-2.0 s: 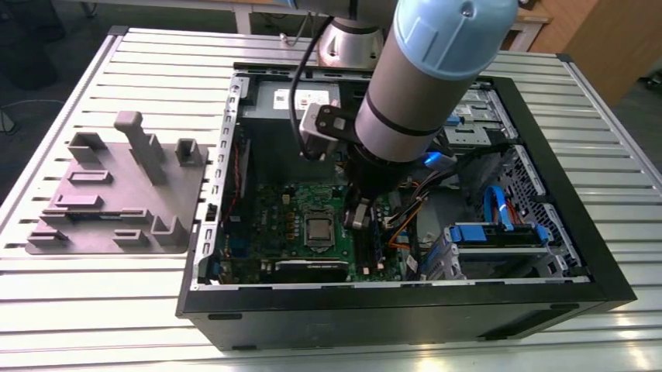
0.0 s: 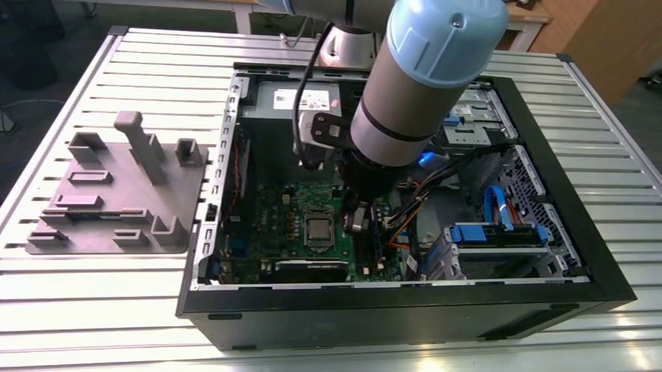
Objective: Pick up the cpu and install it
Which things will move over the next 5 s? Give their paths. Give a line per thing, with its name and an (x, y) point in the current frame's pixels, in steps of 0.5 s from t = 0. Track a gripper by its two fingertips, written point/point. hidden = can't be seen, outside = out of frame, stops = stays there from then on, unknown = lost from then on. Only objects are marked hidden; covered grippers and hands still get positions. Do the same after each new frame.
gripper: (348, 224)/(348, 224) (347, 224)/(347, 224) (347, 225)/(347, 225) (347, 227)/(347, 227) (347, 229)/(347, 229) (347, 230)/(347, 230) (347, 231)/(347, 232) (347, 233)/(347, 233) (347, 234)/(347, 235) stops

